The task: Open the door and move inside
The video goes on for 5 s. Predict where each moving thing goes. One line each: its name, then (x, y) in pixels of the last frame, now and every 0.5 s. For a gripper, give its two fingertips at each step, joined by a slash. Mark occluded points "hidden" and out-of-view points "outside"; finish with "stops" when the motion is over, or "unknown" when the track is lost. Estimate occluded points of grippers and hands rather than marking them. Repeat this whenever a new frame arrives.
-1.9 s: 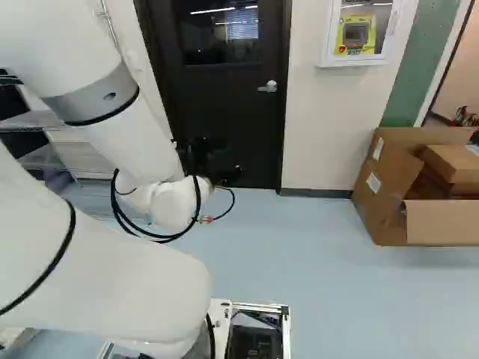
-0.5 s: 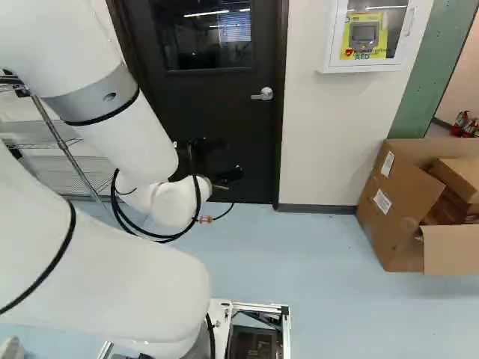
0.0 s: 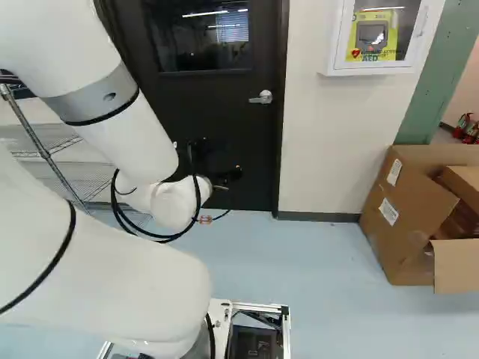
dark door with window and silver handle: (207, 96) (201, 99) (195, 103) (189, 107) (182, 111) stops
black two-finger gripper: (199, 168)/(239, 169) (199, 168)/(239, 169) (199, 168)/(239, 169) (199, 168)/(239, 169) (199, 168)/(239, 169) (199, 163)/(240, 165) (200, 157)/(240, 159) (200, 147)/(240, 148) (200, 136)/(240, 137) (199, 126)/(240, 127) (199, 117)/(239, 118)

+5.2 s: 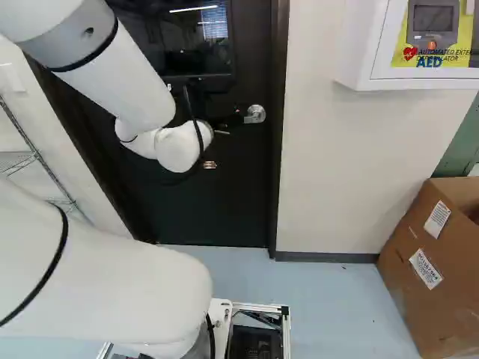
black two-finger gripper: (198, 114)/(239, 114) (200, 108)/(239, 109) (202, 102)/(240, 103) (205, 99)/(242, 99) (207, 107)/(242, 108) (209, 117)/(243, 117) (210, 124)/(244, 125) (213, 131)/(246, 132) (214, 133)/(247, 136) (215, 133)/(247, 137) (218, 130)/(248, 137)

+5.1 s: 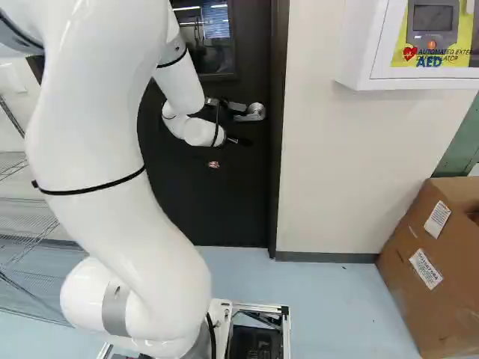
dark door with window and silver handle: (181, 111) (180, 109) (179, 107) (179, 106) (178, 105) (176, 103) (174, 102) stops
black two-finger gripper: (219, 129)/(249, 137) (219, 126)/(248, 134) (220, 123)/(247, 131) (218, 122)/(244, 128) (210, 121)/(235, 122) (202, 121)/(226, 118) (198, 120)/(221, 116) (200, 121)/(223, 117) (203, 123)/(228, 118) (204, 125)/(230, 120) (204, 127)/(232, 122)

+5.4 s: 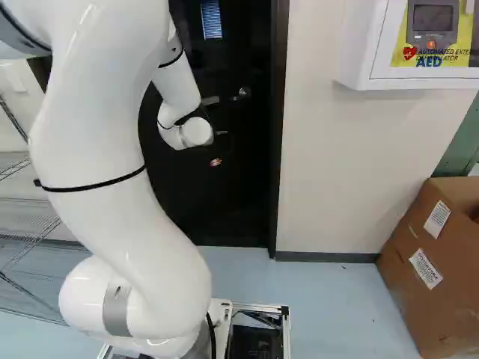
dark door with window and silver handle: (171, 100) (171, 100) (171, 100) (171, 100) (171, 100) (171, 100) (173, 103) (174, 107) (176, 111) stops
black two-finger gripper: (205, 129)/(234, 124) (204, 131)/(234, 127) (202, 132)/(234, 129) (201, 133)/(234, 132) stops

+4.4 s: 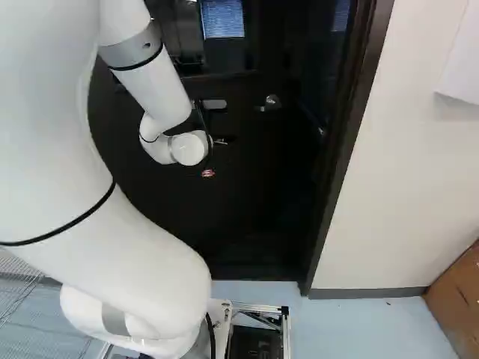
dark door with window and silver handle: (178, 113) (178, 113) (178, 113) (178, 113) (174, 112) (167, 110) (161, 109) (154, 108) (147, 108) (141, 107) (135, 106)
black two-finger gripper: (201, 132)/(234, 134) (201, 132)/(234, 134) (199, 130)/(231, 133) (195, 128)/(225, 131) (189, 127)/(218, 129) (183, 126)/(212, 127) (178, 124)/(206, 125) (173, 123)/(200, 124) (168, 123)/(194, 123) (165, 123)/(190, 122) (162, 122)/(186, 120)

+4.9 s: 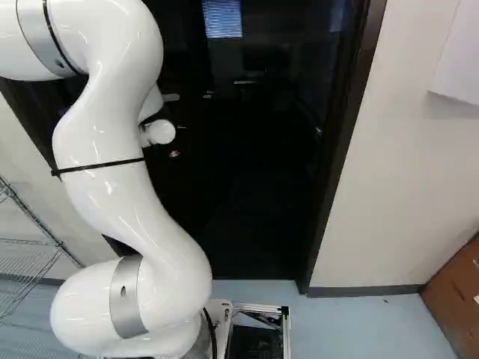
dark door with window and silver handle: (137, 106) (128, 106) (119, 105) (112, 105) (107, 105) (105, 105) stops
black two-finger gripper: (162, 123)/(187, 120) (158, 121)/(182, 119) (158, 121)/(181, 118) (162, 121)/(185, 117) (170, 122)/(194, 118) (179, 122)/(203, 119) (187, 124)/(212, 121) (192, 125)/(219, 124) (192, 128)/(221, 128) (190, 132)/(222, 132) (189, 135)/(223, 135)

